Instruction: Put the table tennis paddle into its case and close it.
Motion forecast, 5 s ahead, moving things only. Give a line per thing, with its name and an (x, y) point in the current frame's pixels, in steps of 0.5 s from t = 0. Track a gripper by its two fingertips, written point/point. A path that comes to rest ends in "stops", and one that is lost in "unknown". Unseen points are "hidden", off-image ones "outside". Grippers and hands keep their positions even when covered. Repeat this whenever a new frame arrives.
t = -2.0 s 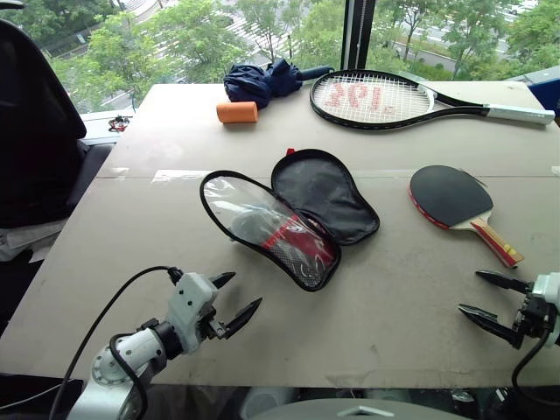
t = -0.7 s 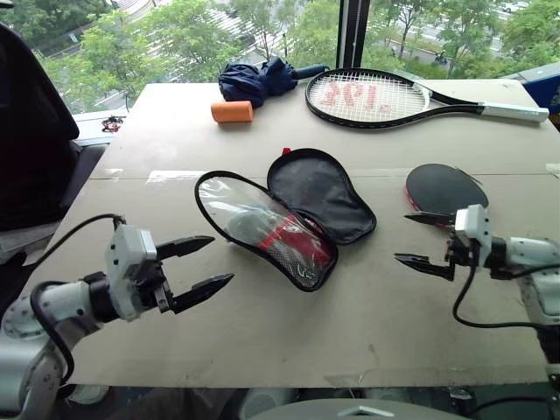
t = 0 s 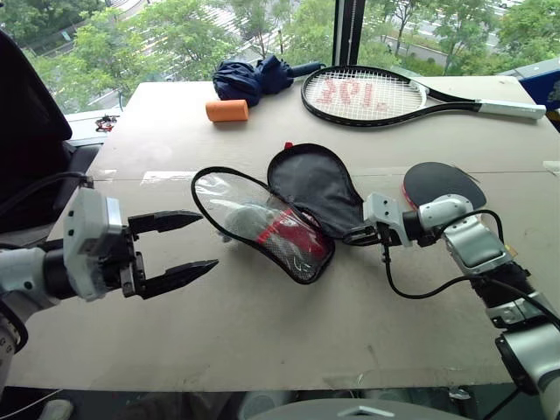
table tennis paddle: (454, 203) (454, 203) (454, 203) (454, 203) (434, 192) (385, 164) (346, 204) (347, 199) (347, 202) (353, 203) (354, 203)
red and black paddle case: (284, 212) (316, 233) (320, 234) (322, 234) (322, 234) (322, 234) (313, 234) (312, 234) (313, 234) (317, 234) (327, 231)
gray plush zipper charm: (245, 223) (257, 214) (260, 213) (261, 213) (261, 213) (261, 213) (253, 214) (253, 214) (254, 214) (258, 213) (259, 213)
left gripper: (204, 216)/(219, 261) (214, 213)/(229, 258) (229, 205)/(242, 252) (242, 205)/(249, 255) (235, 205)/(243, 254) (227, 202)/(236, 248) (223, 195)/(234, 241) (223, 195)/(234, 241) (223, 204)/(235, 247) (226, 237)/(242, 272) (270, 223)/(286, 257)
right gripper: (345, 234)/(341, 240) (374, 266)/(372, 273) (418, 238)/(409, 268) (490, 225)/(464, 250) (454, 228)/(448, 233) (407, 207)/(403, 211) (367, 235)/(363, 242) (367, 231)/(363, 237) (372, 220)/(360, 232) (423, 207)/(399, 236) (473, 227)/(459, 266)

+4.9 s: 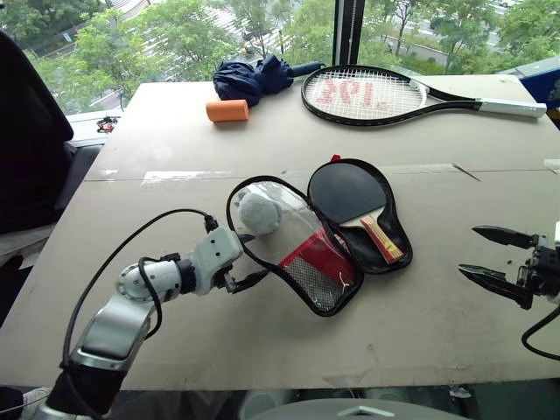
table tennis paddle: (353, 203) (359, 204) (355, 205) (355, 205) (361, 221) (360, 239) (360, 243) (360, 243) (360, 243) (360, 243) (365, 243)
red and black paddle case: (319, 234) (357, 218) (359, 213) (359, 213) (363, 231) (360, 251) (359, 255) (359, 255) (359, 255) (359, 255) (364, 255)
gray plush zipper charm: (259, 213) hidden (294, 168) (294, 168) (299, 178) (302, 187) (302, 189) (302, 189) (307, 189) (312, 187) (335, 163)
left gripper: (255, 236)/(270, 270) (330, 171)/(350, 203) (291, 179)/(309, 211) (248, 180)/(263, 221) (253, 180)/(267, 222) (257, 181)/(270, 224) (257, 183)/(270, 225) (251, 176)/(267, 207) (283, 180)/(291, 203) (306, 186)/(308, 192) (337, 157)/(339, 164)
right gripper: (472, 228)/(458, 268) (480, 222)/(462, 260) (436, 195)/(414, 222) (399, 203)/(377, 218) (394, 229)/(382, 238) (382, 259)/(379, 263) (392, 260)/(388, 264) (389, 229)/(379, 249) (375, 237)/(365, 255) (364, 242)/(354, 259) (364, 241)/(353, 258)

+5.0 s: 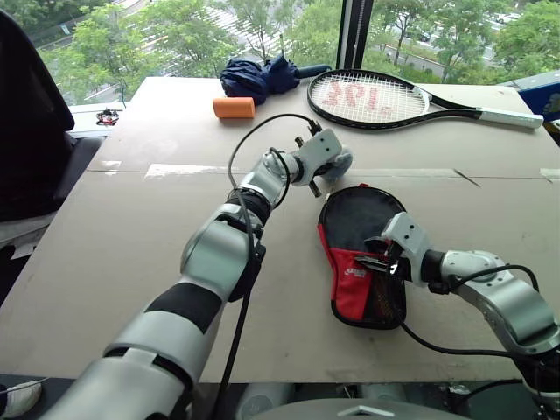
table tennis paddle: (365, 243) (368, 246) (371, 248) (369, 248) (368, 247) (371, 247) (371, 247) stops
gray plush zipper charm: (335, 163) (383, 152) (429, 194) (427, 192) (416, 184) (424, 183) (423, 183) (434, 190) (455, 247) (453, 357) (454, 360)
left gripper: (337, 157)/(339, 164) (384, 147)/(387, 154) (421, 191)/(422, 197) (440, 168)/(447, 184) (421, 155)/(429, 176) (369, 199)/(375, 218) (375, 220)/(379, 240) (381, 220)/(386, 239) stops
right gripper: (364, 241)/(353, 258) (364, 243)/(353, 262) (361, 245)/(351, 265) (359, 245)/(349, 264) (361, 248)/(351, 267) (390, 239)/(377, 261) (439, 164)/(418, 181) (436, 182)/(429, 188) (453, 241)/(449, 245) (451, 358)/(447, 365) (455, 357)/(450, 362)

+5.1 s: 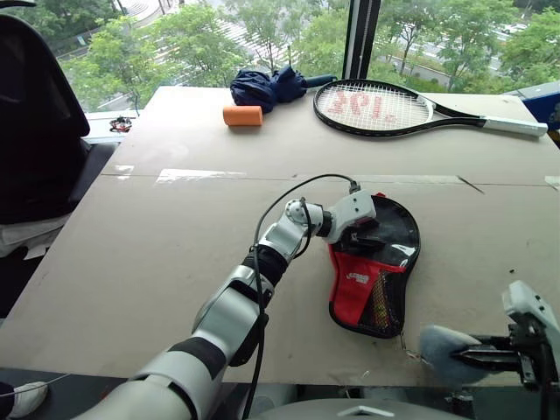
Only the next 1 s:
gray plush zipper charm: (455, 355) (455, 300) (452, 297)
left gripper: (382, 224)/(386, 242) (378, 224)/(383, 243) (305, 225)/(313, 247)
right gripper: (456, 350)/(451, 355) (470, 255)/(455, 279) (496, 228)/(474, 256)

